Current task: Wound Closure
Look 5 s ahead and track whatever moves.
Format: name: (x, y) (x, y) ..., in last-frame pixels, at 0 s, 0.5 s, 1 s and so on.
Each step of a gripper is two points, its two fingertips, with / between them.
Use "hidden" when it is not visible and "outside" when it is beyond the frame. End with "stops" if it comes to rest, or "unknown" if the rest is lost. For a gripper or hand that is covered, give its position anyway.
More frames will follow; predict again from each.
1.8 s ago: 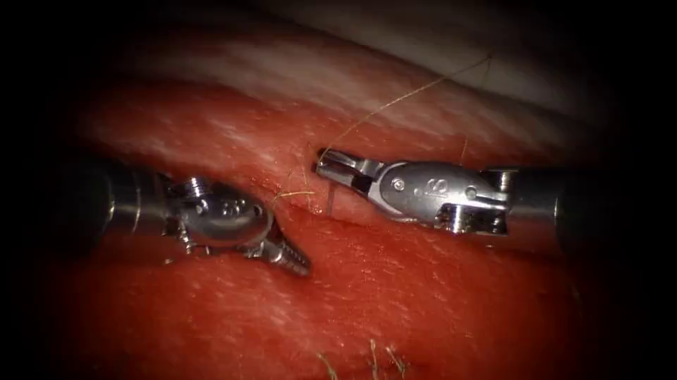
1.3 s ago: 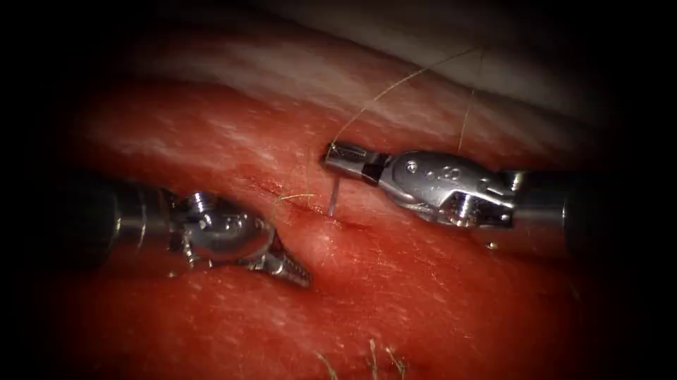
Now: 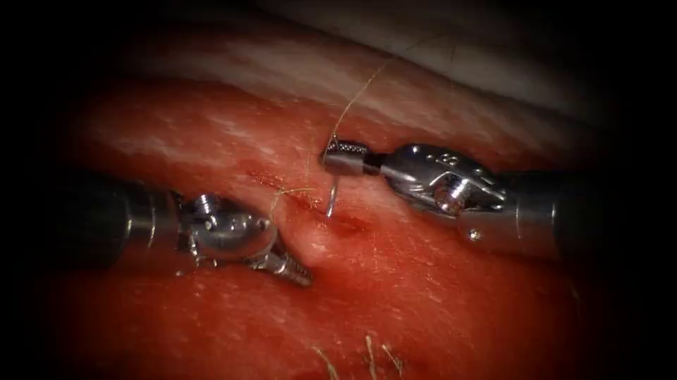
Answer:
curved suture needle: (328, 196) (316, 216) (311, 226) (317, 222) (323, 218) (323, 217) (310, 222) (279, 222) (258, 178) (237, 135) (226, 134)
thin suture thread: (402, 84) (379, 91) (362, 97) (355, 102) (348, 108) (345, 115) (345, 128) (337, 144) (331, 150) (324, 157) (320, 170)
left gripper: (312, 277)/(309, 285) (311, 275)/(308, 284) (313, 270)/(310, 279) (321, 258)/(317, 271) (329, 246)/(324, 262) (332, 237)/(327, 252) (323, 235)/(319, 243) (291, 230)/(286, 241) (269, 188)/(263, 204) (247, 147)/(240, 167) (232, 147)/(226, 167)
right gripper: (329, 145)/(325, 160) (309, 175)/(304, 186) (305, 191)/(299, 203) (324, 187)/(316, 207) (343, 183)/(333, 211) (355, 182)/(343, 215) (355, 184)/(345, 218) (350, 189)/(342, 220) (327, 198)/(320, 220) (304, 208)/(299, 221) (274, 239)/(270, 250)

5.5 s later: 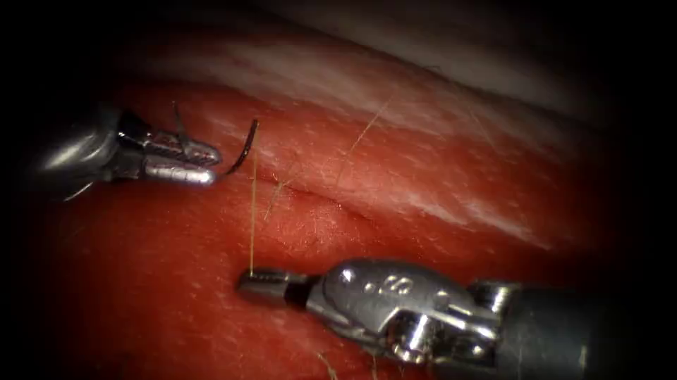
curved suture needle: (217, 142) (145, 93) (142, 87) (150, 96) (153, 101) (149, 98) (147, 97) (146, 96) (145, 100) (143, 106) (131, 97)
thin suture thread: (317, 185) (279, 195) (270, 195) (263, 215) (259, 227) (259, 227) (259, 227) (259, 227) (254, 232) (249, 237) (252, 214)
left gripper: (220, 157)/(214, 177) (135, 99)/(130, 117) (133, 94)/(128, 112) (143, 103)/(137, 122) (145, 107)/(139, 126) (138, 106)/(133, 123) (138, 105)/(133, 122) (138, 105)/(132, 122) (136, 108)/(130, 127) (133, 113)/(127, 133) (129, 108)/(123, 124)
right gripper: (243, 274)/(238, 286) (316, 229)/(304, 285) (291, 245)/(289, 254) (241, 297)/(239, 308) (217, 319)/(216, 328) (241, 293)/(241, 300) (274, 267)/(272, 275) (307, 241)/(303, 249) (302, 245)/(290, 282) (288, 258)/(266, 329) (351, 220)/(330, 289)

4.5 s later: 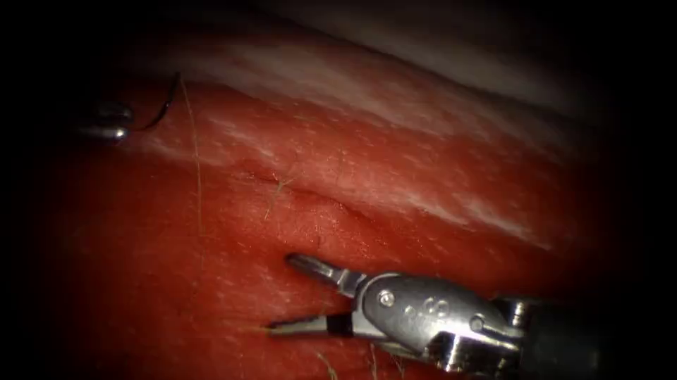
curved suture needle: (143, 106) (131, 97) (124, 94) (125, 97) (126, 98) (128, 100) (126, 108) (110, 130) (92, 167) (90, 177) (90, 177)
thin suture thread: (249, 237) (252, 214) (254, 200) (254, 198) (255, 195) (260, 187) (265, 188) (269, 198) (265, 207) stops
left gripper: (133, 113)/(127, 133) (129, 108)/(123, 124) (127, 107)/(122, 120) (130, 110)/(125, 125) (133, 111)/(128, 126) (135, 115)/(130, 130) (131, 119)/(126, 134) (106, 127)/(102, 136) (72, 168)/(68, 180) (117, 156)/(109, 192) (186, 165)/(177, 210)
right gripper: (288, 258)/(266, 329) (351, 220)/(330, 289) (383, 161)/(359, 222) (359, 96)/(334, 136) (321, 120)/(316, 128) (340, 98)/(333, 106) (350, 82)/(340, 96) (378, 62)/(348, 101) (391, 68)/(357, 112) (408, 61)/(372, 111) (421, 59)/(382, 113)

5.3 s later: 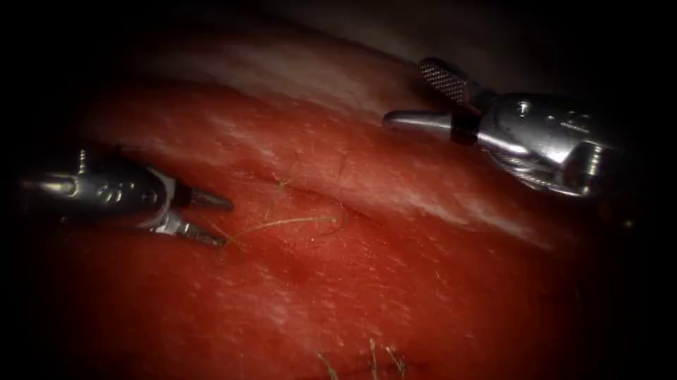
curved suture needle: (90, 177) (90, 177) (84, 173) (84, 173) (84, 173) (106, 182) (115, 194) (111, 188) (89, 167) (83, 144) (103, 147)
thin suture thread: (264, 209) (264, 215) (259, 223) (264, 211) (278, 198) (285, 200) (311, 192) (316, 192) (296, 189) (285, 185) (297, 189)
left gripper: (233, 206)/(224, 243) (252, 236)/(241, 279) (220, 225)/(216, 235) (225, 176)/(222, 186) (261, 136)/(260, 146) (293, 150)/(291, 159) (282, 182)/(279, 191) (296, 190)/(294, 201) (271, 162)/(269, 174) (266, 134)/(264, 145) (293, 147)/(291, 156)
right gripper: (422, 63)/(383, 119) (419, 64)/(380, 119) (369, 94)/(344, 132) (296, 149)/(292, 160) (250, 193)/(248, 204) (197, 202)/(195, 213) (229, 166)/(226, 177) (253, 148)/(248, 159) (229, 167)/(224, 178) (212, 193)/(208, 204) (223, 198)/(221, 210)

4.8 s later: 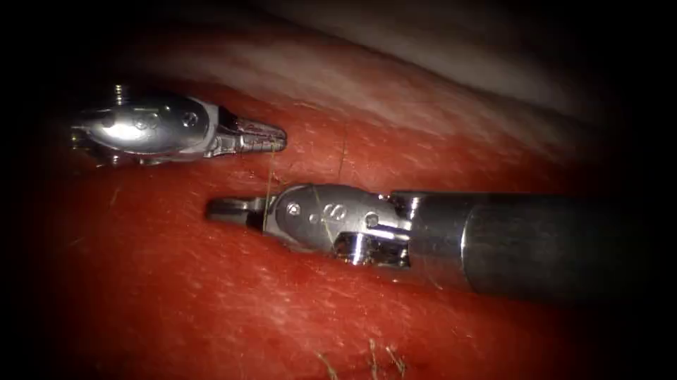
curved suture needle: (93, 139) (118, 158) (127, 165) (131, 153) (147, 152) (152, 152) (150, 151) (148, 149) (156, 135) (180, 104) (204, 73)
thin suture thread: (291, 185) (307, 195) (323, 203) (325, 203) (328, 209) (326, 215) (323, 210) (319, 204) (320, 191) (327, 167) (334, 143)
left gripper: (287, 135)/(285, 146) (303, 164)/(300, 172) (309, 203)/(308, 212) (327, 225)/(325, 234) (333, 262)/(330, 271) (322, 271)/(320, 281) (315, 262)/(313, 273) (310, 251)/(308, 261) (307, 244)/(305, 254) outside outside
right gripper: (208, 203)/(206, 214) (244, 192)/(242, 203) (293, 159)/(288, 172) (300, 151)/(294, 162) (308, 146)/(302, 156) (334, 135)/(304, 170) (338, 126)/(312, 156) (336, 118)/(321, 134) (331, 129)/(323, 135) (323, 165)/(315, 172) (316, 202)/(307, 209)

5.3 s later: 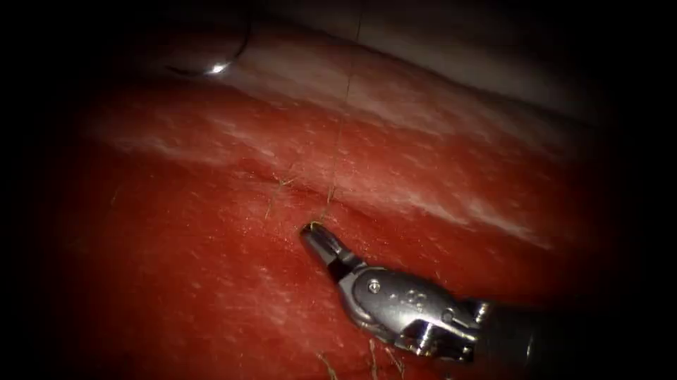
curved suture needle: (219, 54) (247, 33) (254, 30) (243, 36) (199, 68) (165, 90) (154, 100) stops
thin suture thread: (338, 129) (338, 141) (328, 165) (309, 172) (281, 185) (261, 193) (258, 200) (262, 207) (274, 206) (286, 204) (291, 206)
left gripper: outside outside outside outside (230, 104)/(226, 115) (213, 117)/(210, 128) (208, 136)/(205, 146) (217, 154)/(216, 163) (262, 151)/(261, 160) (298, 146)/(296, 155) (305, 146)/(303, 155)
right gripper: (311, 224)/(301, 231) (298, 253)/(288, 261) (278, 286)/(262, 302) (271, 269)/(233, 319) (275, 200)/(235, 257) (239, 172)/(220, 202) (220, 158)/(214, 167) (229, 134)/(223, 144) (235, 146)/(232, 156) (239, 177)/(246, 198) (238, 221)/(266, 270)

